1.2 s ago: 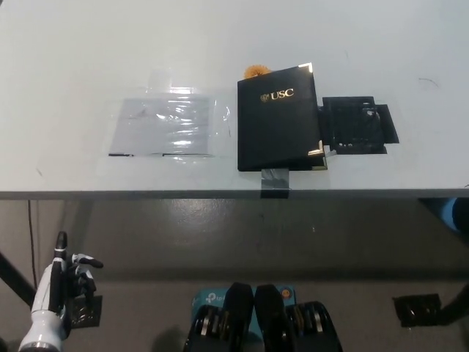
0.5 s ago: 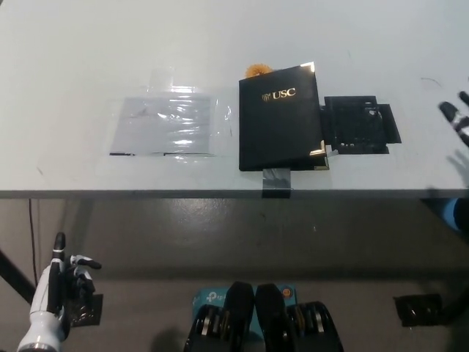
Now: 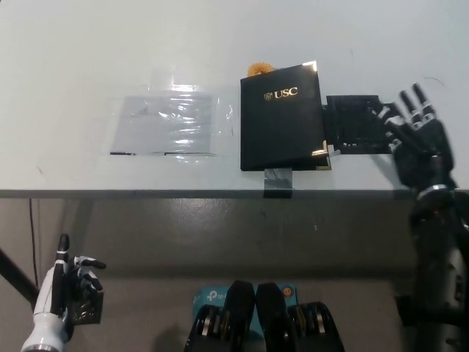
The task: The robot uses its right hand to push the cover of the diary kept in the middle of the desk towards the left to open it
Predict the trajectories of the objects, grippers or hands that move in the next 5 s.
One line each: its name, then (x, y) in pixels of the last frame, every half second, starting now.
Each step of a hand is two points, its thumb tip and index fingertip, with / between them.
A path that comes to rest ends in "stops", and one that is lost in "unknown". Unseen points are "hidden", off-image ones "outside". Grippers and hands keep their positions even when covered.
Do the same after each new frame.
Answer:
black USC diary: (281, 120) (281, 120) (281, 120) (279, 118) (274, 114) (257, 114) (237, 122) (234, 127) (236, 125) (238, 121) (238, 121)
left hand: (64, 235)/(105, 266) (66, 235)/(106, 268) (70, 235)/(109, 268) (76, 235)/(114, 268) (84, 234)/(122, 267) (92, 231)/(128, 266) (100, 228)/(135, 263) (112, 221)/(145, 255) (109, 224)/(143, 257) (107, 235)/(141, 270) (108, 239)/(143, 274)
right hand: (372, 107)/(402, 92) (333, 114)/(352, 110) (306, 124)/(323, 123) (281, 122)/(301, 121) (236, 110)/(266, 102) (192, 119)/(235, 82) (198, 185)/(216, 123) (205, 204)/(201, 137) (208, 192)/(209, 128) (215, 161)/(233, 95) (250, 165)/(271, 107)

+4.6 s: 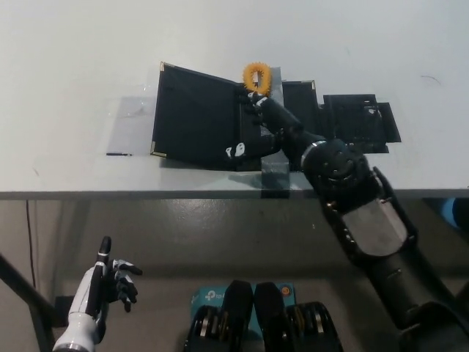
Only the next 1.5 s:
left hand: (107, 238)/(141, 273) (108, 240)/(144, 274) (99, 246)/(135, 278) (92, 252)/(128, 281)
right hand: (218, 155)/(237, 89) (259, 168)/(280, 112) (366, 176)/(380, 144) (451, 182)/(459, 170)

